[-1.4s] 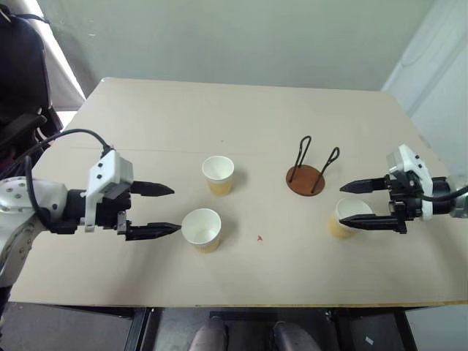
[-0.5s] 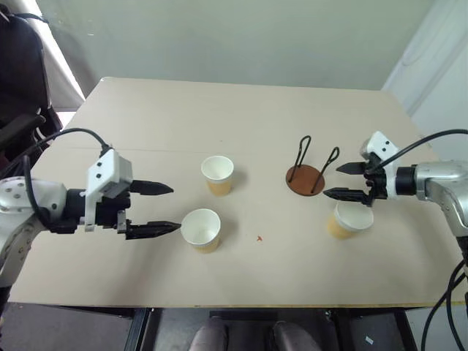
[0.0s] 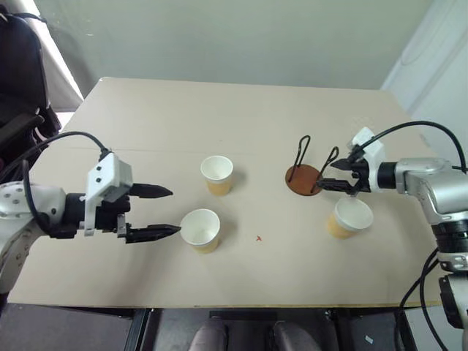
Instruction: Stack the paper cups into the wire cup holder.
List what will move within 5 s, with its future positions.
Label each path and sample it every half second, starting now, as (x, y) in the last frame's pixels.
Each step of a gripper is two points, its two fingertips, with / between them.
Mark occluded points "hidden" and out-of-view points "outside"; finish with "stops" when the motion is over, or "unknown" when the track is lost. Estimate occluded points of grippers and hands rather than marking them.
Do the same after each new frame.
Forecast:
wire cup holder with wooden base: (309, 169) (295, 182) (282, 196) (267, 218) (263, 230) (260, 230) (260, 232) stops
left gripper: (173, 193)/(181, 228) (173, 193)/(181, 228) (173, 194)/(181, 229) (174, 193)/(182, 228) (176, 192)/(184, 227) (175, 192)/(183, 227) (180, 187)/(186, 225) (189, 180)/(192, 223) (198, 173)/(197, 221) (194, 179)/(193, 226) (190, 182)/(190, 227)
right gripper: (330, 165)/(315, 184) (313, 179)/(303, 193) (295, 194)/(291, 203) (278, 217)/(278, 222) (274, 230)/(274, 234) (271, 230)/(271, 235) (287, 226)/(288, 243) (315, 218)/(318, 246) (343, 210)/(348, 250) (347, 214)/(348, 243) (349, 217)/(346, 236)

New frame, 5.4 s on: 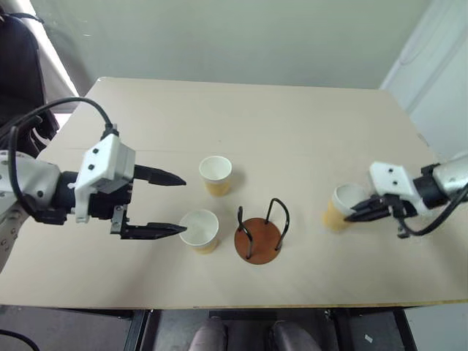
yellow and white paper cup: (347, 207) (287, 146) (271, 194) (267, 210) (265, 220) (264, 229) stops
yellow and white paper cup: (201, 230) (201, 230) (201, 230) (201, 230) (200, 231) (198, 233) (194, 227) (196, 229) (212, 217) (253, 187) (268, 186)
left gripper: (186, 184)/(187, 228) (186, 183)/(189, 227) (187, 184)/(189, 228) (187, 185)/(189, 228) (191, 203)/(185, 246) (195, 225)/(180, 269) (193, 227)/(181, 266) (192, 236)/(188, 255) (206, 225)/(208, 234) (243, 193)/(245, 205) (257, 191)/(258, 203)
right gripper: (350, 208)/(344, 219) (305, 146)/(292, 163) (284, 193)/(276, 209) (275, 209)/(278, 222) (289, 190)/(293, 215) (309, 162)/(312, 204) (339, 178)/(345, 220) (344, 174)/(348, 217) (347, 171)/(349, 214) (354, 173)/(355, 216) (362, 177)/(361, 221)

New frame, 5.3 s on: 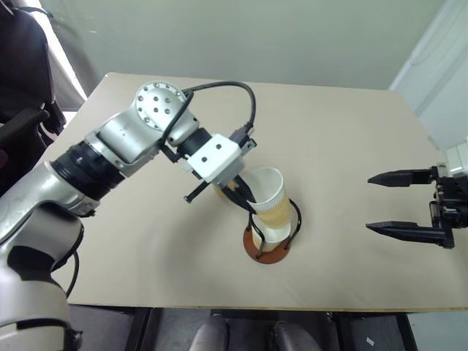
yellow and white paper cup: (268, 197) (269, 208) (274, 225) (278, 225) (279, 225) (281, 224) (281, 224) (281, 224) (281, 224) (277, 225) (275, 225)
yellow and white paper cup: (223, 175) (223, 175) hidden (228, 174) (229, 173) (229, 173) (248, 179) (266, 194) (285, 210) (279, 220) (276, 222)
left gripper: (256, 203)/(257, 214) (261, 206)/(254, 221) (268, 191)/(237, 222) (224, 158)/(214, 187) (227, 167)/(222, 185) (230, 175)/(231, 183) (246, 179)/(243, 189) (263, 192)/(252, 203) (279, 204)/(261, 218) (221, 179)/(210, 207) (174, 163)/(175, 195)
right gripper: (367, 181)/(366, 225) (367, 180)/(365, 224) (367, 179)/(363, 222) (366, 177)/(362, 220) (371, 178)/(366, 221) (376, 180)/(370, 222) (376, 182)/(371, 225) (377, 183)/(372, 228) (378, 184)/(374, 230) (375, 188)/(374, 230) (372, 192)/(374, 231)

